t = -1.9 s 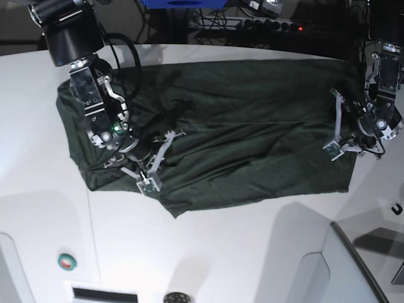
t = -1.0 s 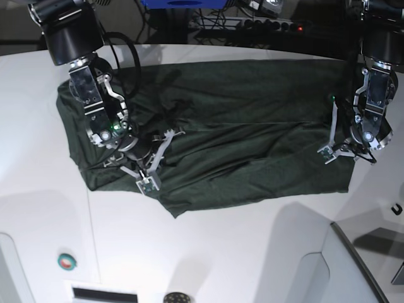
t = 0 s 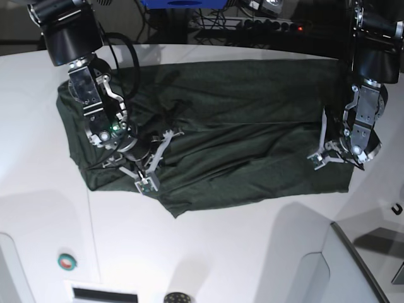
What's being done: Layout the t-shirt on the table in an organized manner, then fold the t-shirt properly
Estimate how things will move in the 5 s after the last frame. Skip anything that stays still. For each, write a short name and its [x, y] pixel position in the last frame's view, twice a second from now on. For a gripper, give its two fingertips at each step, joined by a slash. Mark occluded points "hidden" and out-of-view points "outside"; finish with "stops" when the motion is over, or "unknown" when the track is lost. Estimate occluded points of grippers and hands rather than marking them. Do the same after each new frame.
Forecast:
dark green t-shirt: [212, 131] [212, 131] [212, 131] [211, 133] [208, 137] [212, 132] [211, 134] [211, 134] [211, 134] [221, 130] [223, 128]
robot's left gripper: [331, 135]/[328, 131] [370, 160]/[366, 158] [341, 116]/[336, 115] [331, 115]/[327, 113] [327, 122]/[324, 120] [331, 98]/[327, 96] [336, 113]/[333, 111] [351, 134]/[347, 131] [331, 88]/[327, 86] [352, 86]/[348, 84] [356, 108]/[352, 105]
robot's right gripper: [168, 166]/[167, 166] [165, 166]/[164, 167] [86, 176]/[85, 176] [82, 143]/[81, 143] [73, 131]/[73, 130] [87, 113]/[86, 113] [92, 100]/[92, 100] [92, 102]/[92, 102] [92, 101]/[92, 101] [104, 89]/[103, 89] [101, 115]/[100, 115]

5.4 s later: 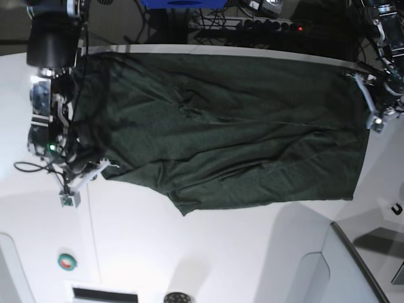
dark green t-shirt: [222, 128] [222, 128] [219, 131] [213, 134] stops
robot's left gripper: [368, 112]/[364, 109] [389, 102]/[385, 100] [388, 101]/[384, 99] [375, 95]/[371, 94] [370, 96]/[366, 94] [364, 90]/[361, 89] [360, 75]/[357, 74] [376, 133]/[372, 132] [391, 130]/[387, 130] stops
robot's right gripper: [99, 179]/[98, 179] [120, 182]/[120, 182] [102, 185]/[102, 185] [94, 187]/[94, 187] [92, 165]/[92, 165] [88, 134]/[87, 134] [84, 127]/[84, 127] [103, 206]/[99, 207] [119, 200]/[97, 205] [130, 199]/[108, 205] [134, 204]/[111, 208]

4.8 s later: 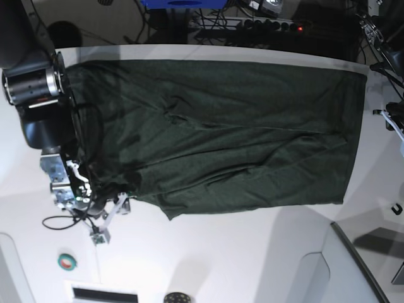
robot's left gripper: [393, 127]/[389, 126] [383, 129]/[380, 128] [386, 136]/[382, 136] [376, 166]/[359, 167] [362, 154]/[345, 156] [352, 156]/[351, 156] [350, 160]/[349, 160] [357, 133]/[356, 132] [373, 137]/[360, 132] [374, 167]/[357, 165] [357, 172]/[336, 173]
robot's right gripper: [128, 213]/[105, 217] [132, 192]/[109, 196] [119, 193]/[118, 193] [125, 207]/[124, 208] [127, 204]/[126, 205] [122, 204]/[121, 205] [118, 202]/[117, 202] [119, 197]/[118, 197] [119, 194]/[118, 195] stops

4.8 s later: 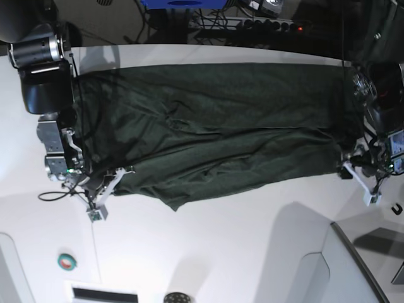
dark green t-shirt: [209, 128] [209, 128] [209, 128] [209, 128] [211, 129] [215, 145] [214, 144] [216, 148] [215, 150] [212, 136] [210, 130]
robot's left gripper: [362, 173]/[340, 173] [366, 171]/[345, 173] [367, 165]/[346, 166] [362, 157]/[341, 159] [350, 163]/[349, 163] [364, 198]/[363, 198] [361, 188]/[360, 188] [361, 202]/[360, 202] [364, 207]/[363, 207] [359, 171]/[358, 171] [356, 155]/[355, 154]
robot's right gripper: [119, 193]/[118, 193] [119, 193]/[118, 193] [119, 192]/[118, 192] [119, 192]/[118, 192] [119, 192]/[118, 192] [119, 205]/[118, 205] [123, 209]/[121, 209] [122, 208]/[121, 208] [120, 218]/[119, 218] [121, 190]/[120, 190] [115, 172]/[113, 172]

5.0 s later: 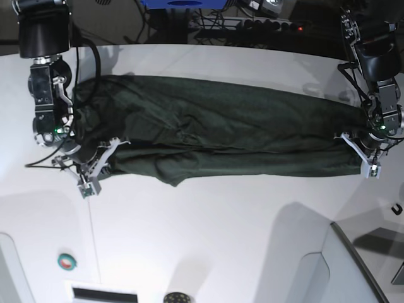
dark green t-shirt: [210, 130] [211, 129] [213, 128] [215, 128] [220, 127] [218, 127] [229, 128] [235, 126] [239, 124] [237, 123] [230, 122]
robot's left gripper: [356, 155]/[355, 154] [348, 154]/[347, 153] [352, 153]/[350, 153] [377, 164]/[364, 160] [351, 123]/[347, 121] [346, 126]/[346, 126] [378, 128]/[378, 128] [382, 116]/[382, 116] [382, 105]/[382, 105] [394, 106]/[369, 99] [390, 104]/[367, 98]
robot's right gripper: [115, 172]/[113, 172] [121, 156]/[120, 156] [123, 144]/[116, 146] [126, 170]/[110, 174] [109, 165]/[109, 165] [98, 171]/[98, 171] [105, 107]/[92, 111] [150, 109]/[138, 115] [141, 109]/[135, 111] [125, 113]/[120, 114] [105, 116]/[99, 118]

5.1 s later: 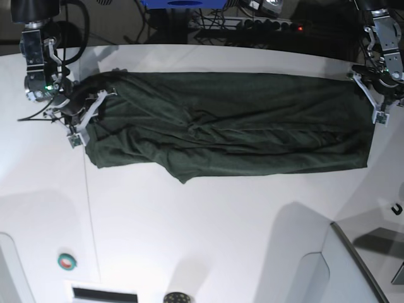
robot's left gripper: [385, 102]/[364, 97] [372, 100]/[356, 98] [388, 97]/[372, 95] outside/[393, 108] outside/[399, 94] outside/[400, 81] outside/[399, 79] outside/[399, 80] outside/[398, 79] outside/[395, 74] outside/[395, 74]
robot's right gripper: [104, 117]/[99, 118] [99, 118]/[93, 119] [93, 118]/[87, 119] [95, 127]/[89, 129] [143, 176]/[122, 182] [179, 181]/[159, 185] [177, 181]/[171, 182] [178, 178]/[177, 179] [182, 170]/[178, 172] [187, 173]/[172, 177] [185, 168]/[184, 168]

